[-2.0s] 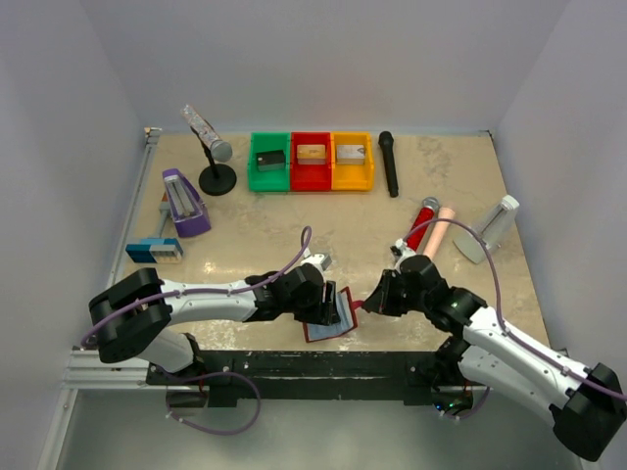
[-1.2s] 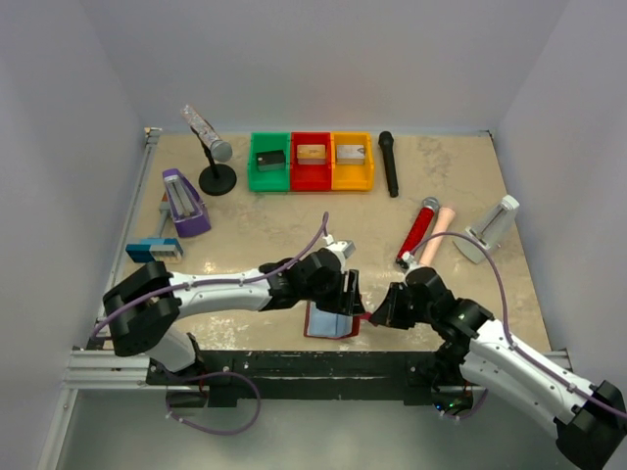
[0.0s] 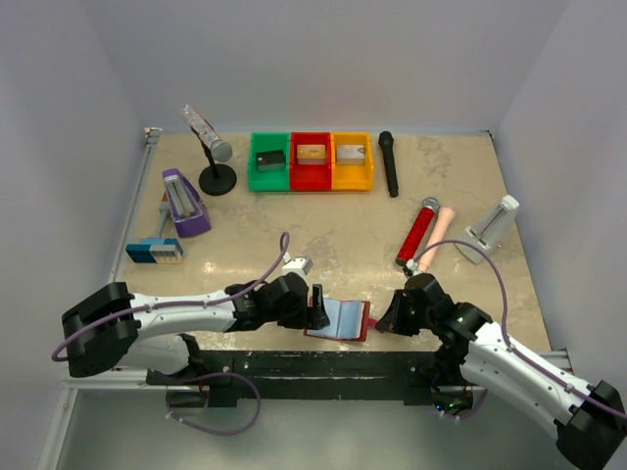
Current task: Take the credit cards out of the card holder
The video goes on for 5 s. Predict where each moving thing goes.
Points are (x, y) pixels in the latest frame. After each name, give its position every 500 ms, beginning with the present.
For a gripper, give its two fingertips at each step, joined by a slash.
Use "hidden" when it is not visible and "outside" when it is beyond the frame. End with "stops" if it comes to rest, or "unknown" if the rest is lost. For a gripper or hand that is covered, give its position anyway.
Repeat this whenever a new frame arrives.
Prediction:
red card holder: (337, 319) (339, 319) (341, 319) (343, 319) (341, 320) (341, 320) (341, 320) (346, 319) stops
robot's left gripper: (305, 319)/(328, 322) (313, 318)/(335, 320) (318, 318)/(340, 321) (333, 321)/(355, 325) (352, 316)/(372, 322) (319, 316)/(343, 320) (315, 319)/(340, 323) (321, 322)/(345, 326) (334, 321)/(356, 326) (345, 319)/(366, 325) (359, 319)/(379, 326)

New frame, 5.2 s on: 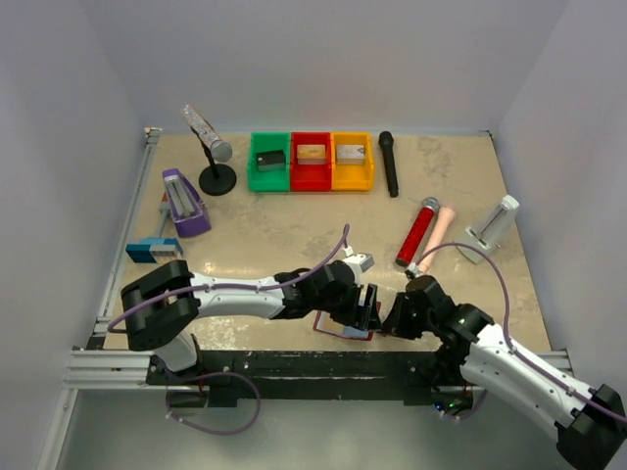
robot's left gripper: (361, 320)/(381, 327) (341, 299)/(360, 306) (327, 310)/(344, 313) (327, 316)/(341, 318) (321, 320)/(334, 322) (319, 314)/(331, 315) (311, 318)/(321, 319) (307, 321)/(317, 322) (304, 321)/(314, 321) (314, 307)/(316, 307) (317, 312)/(318, 312)
robot's right gripper: (380, 330)/(382, 330) (381, 316)/(393, 319) (367, 322)/(367, 322) (362, 324)/(362, 324) (361, 316)/(362, 317) (346, 310)/(358, 309) (335, 313)/(347, 314) (329, 314)/(341, 314) (323, 311)/(335, 309) (333, 314)/(344, 314) (328, 309)/(338, 310)

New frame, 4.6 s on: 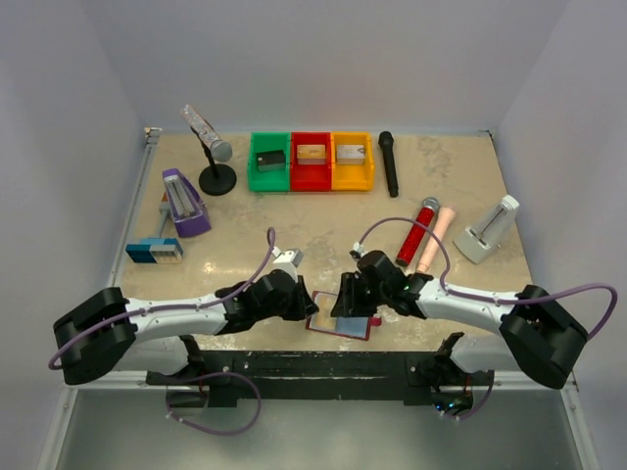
robot's left gripper: (316, 308)/(317, 308) (316, 313)/(317, 313) (317, 312)/(317, 312) (317, 312)/(317, 312) (317, 313)/(317, 313) (319, 313)/(319, 313) (319, 314)/(319, 314) (311, 315)/(313, 315) stops

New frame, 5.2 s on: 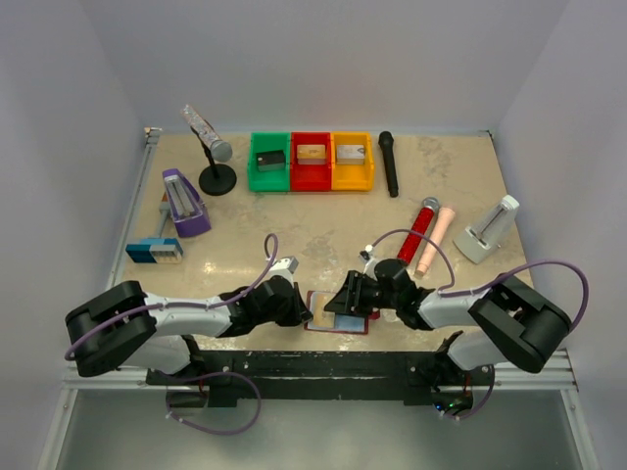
robot's right gripper: (323, 309)/(332, 311) (323, 307)/(330, 310) (319, 297)/(325, 299) (319, 311)/(326, 312) (319, 316)/(326, 318) (318, 316)/(325, 318) (318, 316)/(325, 318) (320, 317)/(327, 318) (323, 318)/(330, 319) stops

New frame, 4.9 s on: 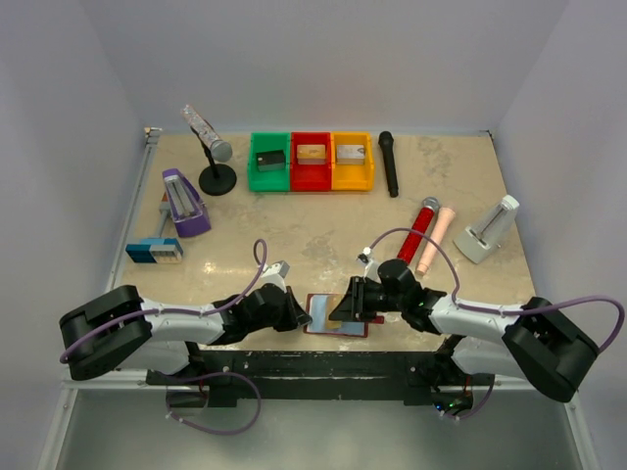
gold credit card: (335, 312) (338, 311) (342, 309) (342, 297) (332, 273) (324, 263) (316, 265) (314, 272) (316, 285) (318, 295) (312, 275)
robot's left gripper: (309, 317)/(309, 317) (306, 317)/(306, 317) (303, 317)/(303, 317) (298, 305)/(313, 304) (294, 293)/(305, 293) (302, 278)/(306, 284) (306, 280)/(307, 284) (306, 281)/(306, 281) (301, 289)/(301, 289) (303, 311)/(303, 311) (302, 287)/(302, 287)
robot's right gripper: (329, 317)/(333, 318) (335, 316)/(336, 317) (343, 317)/(343, 317) (348, 302)/(348, 302) (335, 275)/(335, 275) (320, 273)/(320, 273) (314, 276)/(314, 276) (313, 275)/(313, 275) (321, 281)/(328, 276) (337, 301)/(345, 287) (325, 293)/(333, 286)

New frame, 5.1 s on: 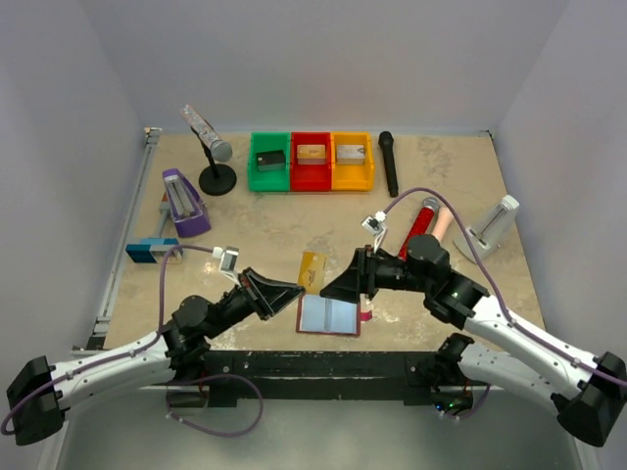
gold credit card: (312, 272) (309, 266) (304, 260) (311, 273) (318, 287) (322, 301) (324, 315) (322, 313) (320, 309) (314, 295) (281, 274)
robot's left gripper: (304, 286)/(304, 286) (300, 278)/(300, 278) (298, 276)/(298, 276) (299, 275)/(299, 275) (281, 270)/(276, 284) (303, 295)/(302, 321) (310, 307)/(307, 324) (313, 310)/(312, 315) (313, 308)/(312, 310) (312, 306)/(312, 306) (271, 262)/(271, 262)
robot's right gripper: (321, 292)/(329, 286) (313, 283)/(317, 280) (310, 279)/(311, 276) (310, 280)/(310, 280) (324, 287)/(324, 287) (342, 324)/(342, 324) (343, 329)/(343, 329) (339, 324)/(339, 324) (337, 322)/(337, 322) (337, 327)/(338, 315) (352, 319)/(362, 302)

